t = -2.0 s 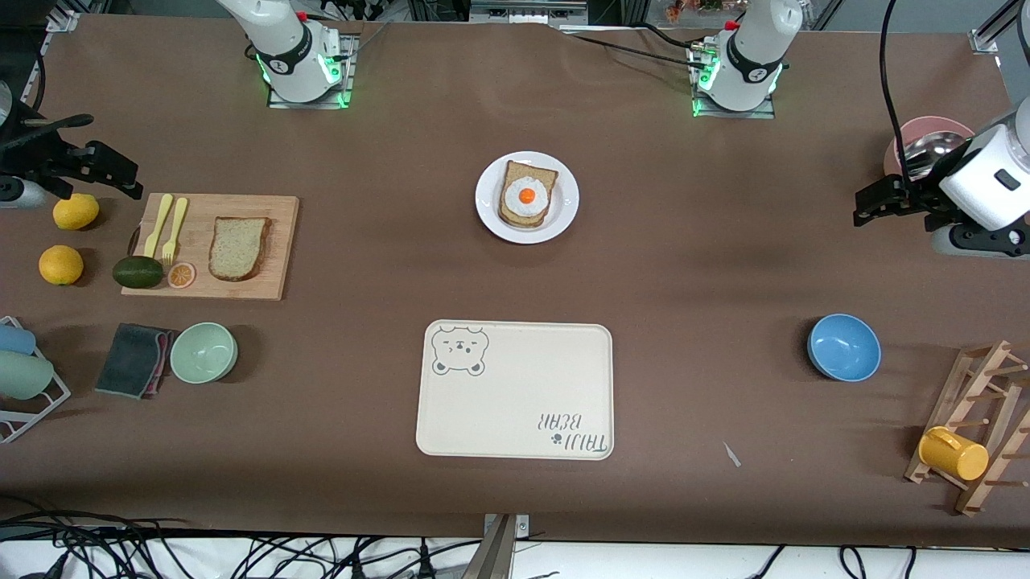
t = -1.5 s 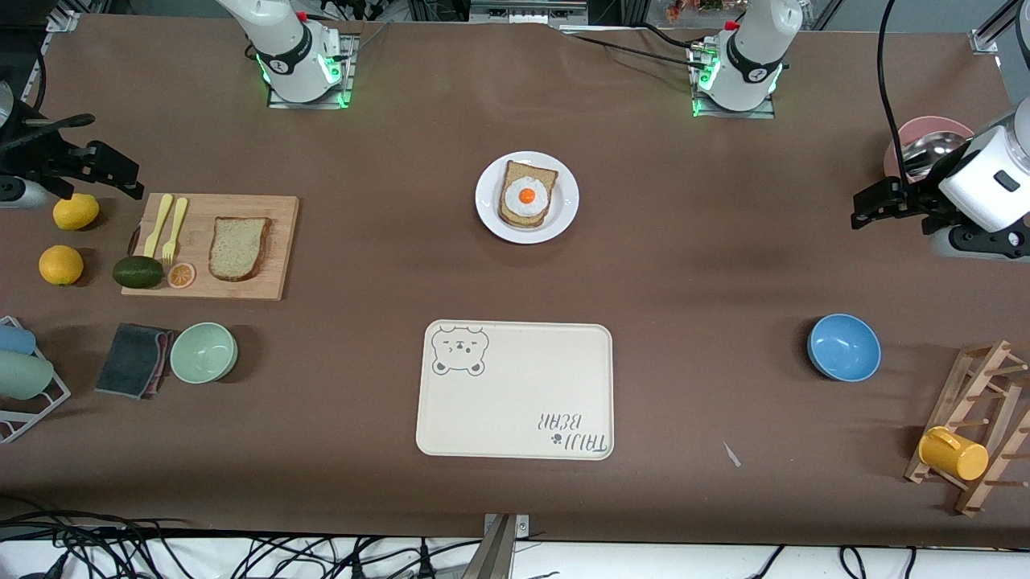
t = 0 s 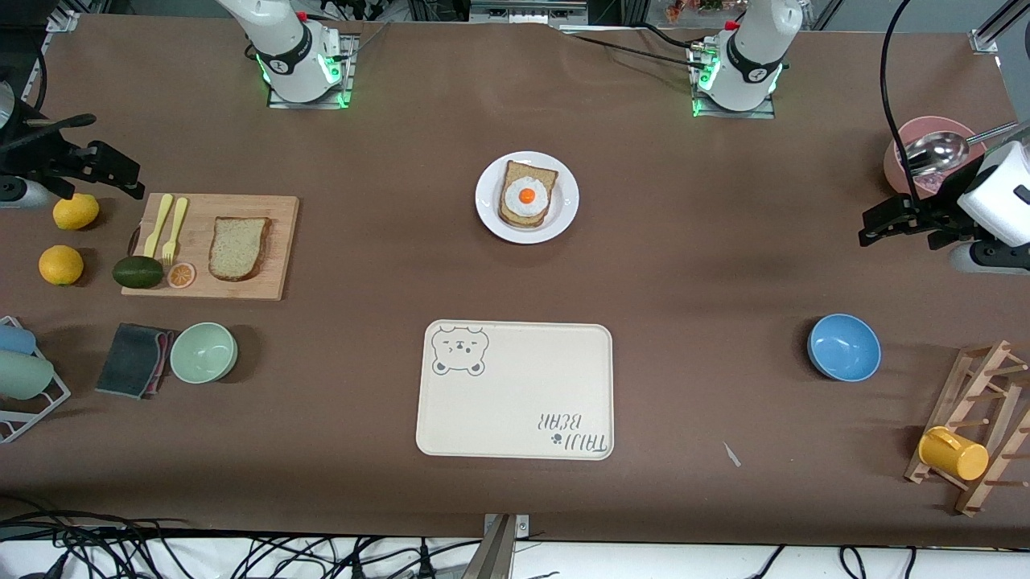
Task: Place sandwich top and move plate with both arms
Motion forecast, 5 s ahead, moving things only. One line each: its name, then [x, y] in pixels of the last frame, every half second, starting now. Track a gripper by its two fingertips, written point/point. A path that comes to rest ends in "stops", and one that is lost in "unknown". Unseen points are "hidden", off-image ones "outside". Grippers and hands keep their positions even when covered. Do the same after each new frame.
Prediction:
plain bread slice: [238, 248] [238, 248] [238, 248] [238, 248] [238, 248] [238, 248] [238, 248] [238, 248] [238, 248] [242, 247] [259, 244]
robot's left gripper: [862, 239]/[926, 243] [862, 239]/[926, 243] [861, 240]/[925, 244] [858, 241]/[921, 245] [850, 246]/[912, 250] [849, 247]/[911, 250] [850, 247]/[912, 250] [853, 245]/[915, 248] [859, 251]/[922, 255] [861, 256]/[925, 261] [865, 260]/[928, 265]
robot's right gripper: [74, 193]/[138, 193] [82, 192]/[146, 191] [107, 192]/[170, 188] [116, 210]/[173, 209] [143, 239]/[196, 240] [183, 247]/[230, 252] [222, 257]/[261, 263] [238, 262]/[267, 266] [240, 261]/[266, 265] [247, 263]/[253, 264] [244, 260]/[247, 261]

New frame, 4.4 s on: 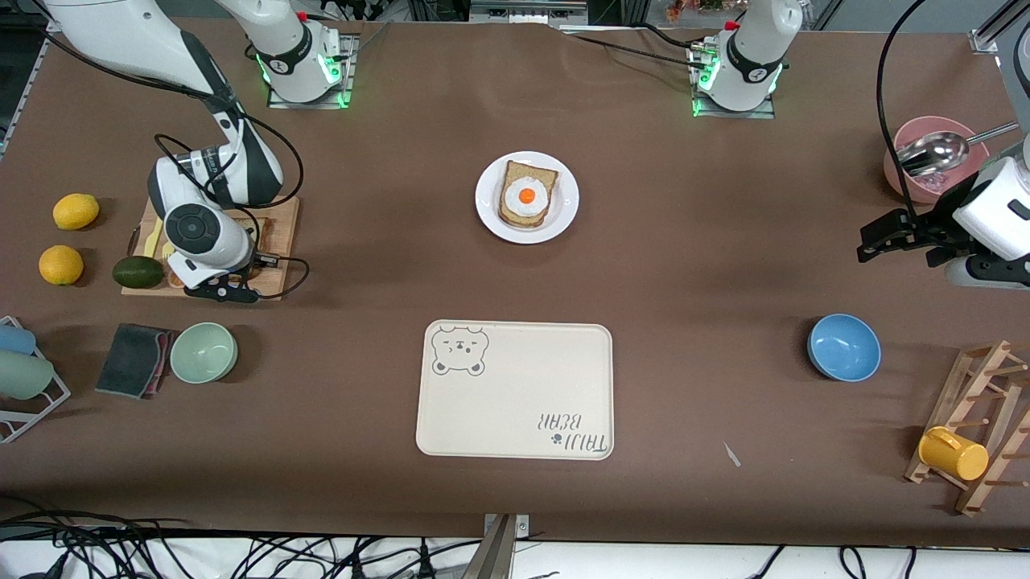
plain bread slice: [238, 248] [255, 245] [272, 242] [295, 239] [397, 229] hidden hidden hidden hidden [523, 188] [523, 188]
robot's left gripper: [861, 256]/[925, 260] [861, 260]/[925, 265] [880, 262]/[943, 264] [870, 261]/[933, 260] [869, 261]/[933, 260] [868, 261]/[932, 260] [868, 261]/[932, 261] [870, 261]/[935, 261] [865, 261]/[929, 261] [833, 261]/[897, 264] [811, 262]/[875, 265]
robot's right gripper: [247, 263]/[254, 264] [246, 261]/[250, 262] [247, 262]/[250, 262] [308, 255]/[311, 255] [403, 248]/[405, 249] [481, 212]/[483, 213] [522, 207]/[524, 208] [528, 203]/[535, 207] [505, 220]/[537, 240] [423, 256]/[469, 269] [317, 287]/[370, 286]

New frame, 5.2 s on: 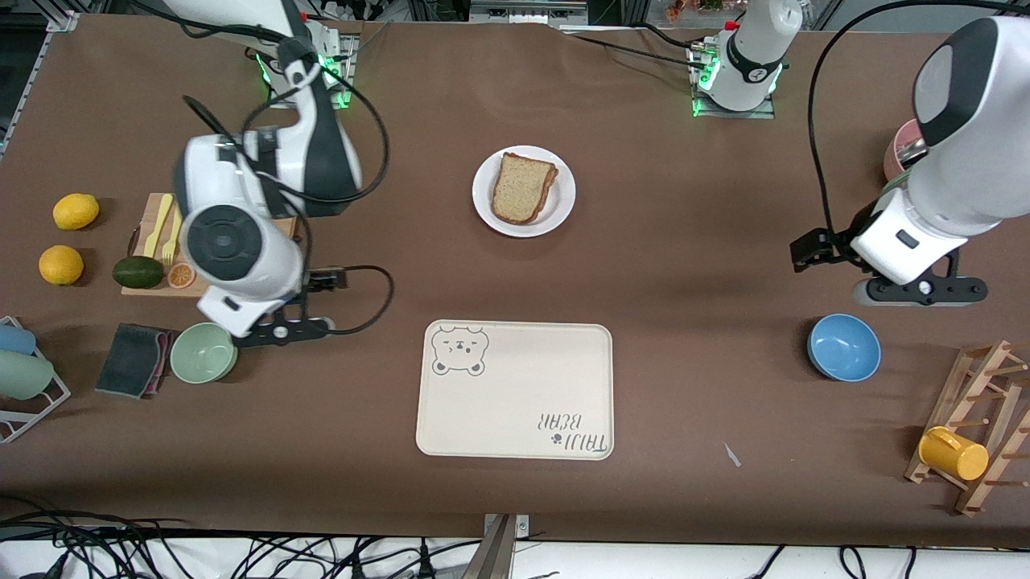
robot's left gripper: [798, 265]/[860, 265] [754, 268]/[804, 273] [760, 287]/[799, 298] [727, 305]/[762, 315] [674, 301]/[708, 313] [625, 272]/[653, 289] [602, 243]/[621, 264] [592, 230]/[609, 249] [571, 215]/[590, 237] [571, 215]/[588, 235] [557, 211]/[571, 228]
robot's right gripper: [273, 290]/[329, 286] [198, 289]/[253, 280] [147, 285]/[204, 273] [102, 263]/[161, 259] [69, 240]/[125, 240] [56, 220]/[117, 218] [43, 213]/[105, 212] stops

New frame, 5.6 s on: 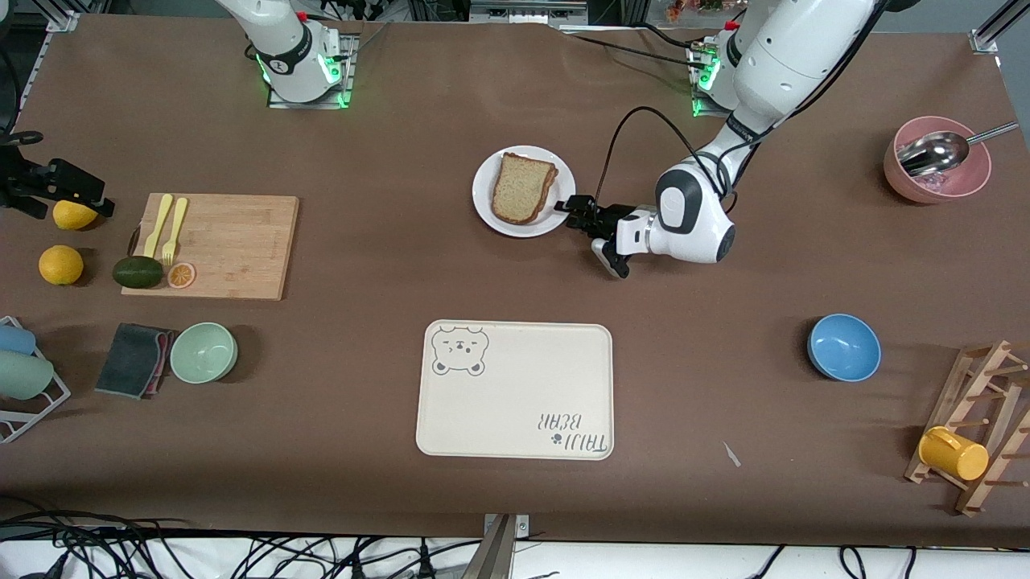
plain bread slice: [523, 188] [523, 188] [523, 188] [523, 188] [522, 192] [522, 207] [519, 241] [520, 286] [519, 334] [510, 370] [509, 387]
white round plate: [523, 191] [523, 191] [523, 191] [523, 191] [524, 195] [525, 209] [522, 242] [523, 285] [523, 330] [515, 366] [513, 383]
toast with fried egg: [525, 190] [525, 190] [525, 190] [525, 190] [525, 193] [524, 207] [520, 240] [521, 283] [519, 329] [512, 364] [510, 380]
robot's left gripper: [555, 206]/[566, 221] [553, 204]/[562, 216] [551, 201]/[559, 212] [554, 206]/[555, 208] [554, 207]/[555, 208] [558, 220]/[559, 221] [557, 251]/[558, 252] [564, 289]/[565, 290] [564, 333]/[565, 334] [553, 366]/[554, 366] [550, 377]/[551, 377]

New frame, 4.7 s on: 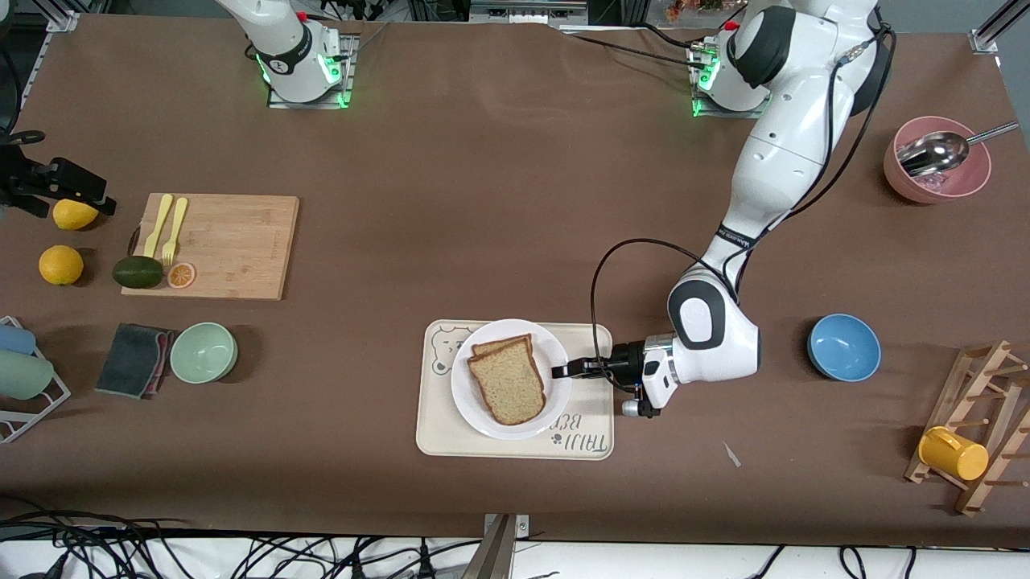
robot's left gripper: [550, 373]/[551, 373] [551, 378]/[552, 378] [554, 381]/[554, 380] [552, 381]/[555, 380] [553, 387]/[568, 386] [572, 388]/[593, 391] [635, 350]/[669, 362] [779, 291]/[830, 302] [824, 226]/[884, 236] [873, 182]/[940, 190] [871, 179]/[935, 185]

